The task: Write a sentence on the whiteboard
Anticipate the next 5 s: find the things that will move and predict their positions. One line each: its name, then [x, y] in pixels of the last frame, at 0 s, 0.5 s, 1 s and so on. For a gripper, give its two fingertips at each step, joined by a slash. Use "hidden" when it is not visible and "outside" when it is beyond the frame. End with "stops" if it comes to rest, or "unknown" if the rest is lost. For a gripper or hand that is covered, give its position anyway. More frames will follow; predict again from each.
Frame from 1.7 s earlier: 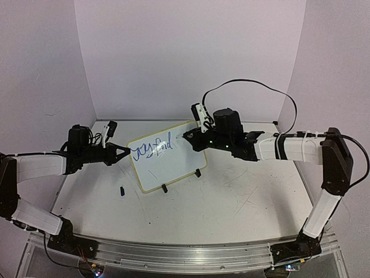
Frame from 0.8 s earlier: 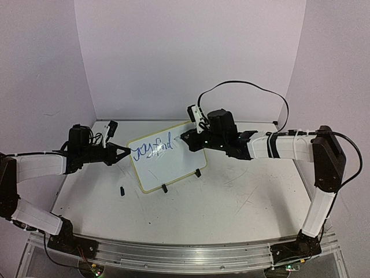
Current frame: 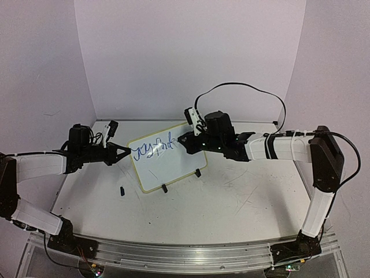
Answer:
whiteboard marker: [179, 139] [182, 141] [183, 142] [182, 143] [181, 150] [163, 158] [151, 162] [151, 163] [152, 167] [154, 169] [156, 168]
right gripper: [177, 138]/[177, 141] [180, 139]/[180, 143] [181, 141]/[181, 144] [180, 142]/[180, 145] [180, 148]/[179, 152] [162, 156]/[162, 160] [150, 161]/[150, 164] [149, 162]/[149, 165] [150, 166]/[150, 169] [153, 168]/[153, 171] [154, 167]/[154, 170]

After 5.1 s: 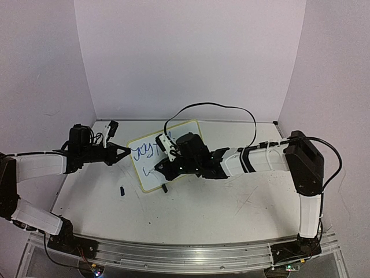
whiteboard marker: [156, 167] [155, 164] [155, 162] [158, 166] [160, 169] [159, 173] [156, 174] [154, 174] [157, 175] [163, 165] [166, 159]
right gripper: [154, 166]/[154, 170] [154, 163]/[154, 166] [153, 161]/[153, 164] [157, 165]/[157, 168] [158, 168]/[158, 171] [158, 172]/[158, 175] [154, 173]/[154, 176] [153, 173]/[153, 177] [156, 174]/[156, 178] [162, 164]/[162, 168] [165, 157]/[164, 161]

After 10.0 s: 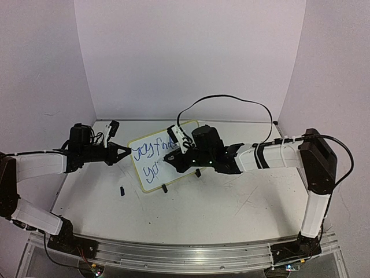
whiteboard marker: [165, 158] [166, 159] [167, 163] [169, 167] [170, 167] [170, 166] [169, 159] [169, 157] [171, 161] [174, 163] [182, 153]
right gripper: [164, 157]/[164, 160] [165, 157]/[165, 161] [166, 162]/[166, 165] [167, 166]/[167, 169] [168, 166]/[168, 170] [169, 164]/[169, 168] [168, 158]/[168, 161] [168, 156]/[168, 160] [169, 160]/[169, 163] [173, 162]/[173, 165] [181, 151]/[181, 154]

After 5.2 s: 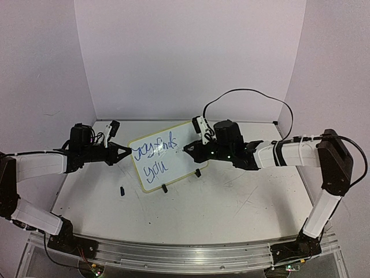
whiteboard marker: [185, 149] [181, 154] [179, 153] [179, 160] [179, 161] [177, 154] [178, 156] [180, 161] [179, 159] stops
right gripper: [184, 147]/[183, 151] [180, 153]/[180, 156] [178, 152]/[178, 155] [178, 159]/[178, 162] [178, 160]/[178, 164] [176, 153]/[176, 156] [177, 155]/[177, 158] [179, 160]/[179, 163] [178, 158]/[178, 161] [176, 155]/[176, 158] [176, 155]/[176, 158]

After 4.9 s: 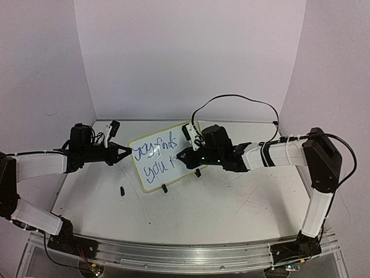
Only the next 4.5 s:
whiteboard marker: [178, 156] [179, 155] [181, 153] [184, 157] [186, 160] [187, 151] [187, 153] [186, 153] [188, 159] [189, 161]
right gripper: [176, 155]/[176, 158] [177, 154]/[177, 158] [180, 152]/[180, 155] [182, 155]/[182, 159] [185, 159]/[185, 163] [186, 150]/[186, 153] [186, 151]/[185, 155] [185, 152]/[185, 156] [186, 158]/[186, 161] [188, 159]/[188, 162]

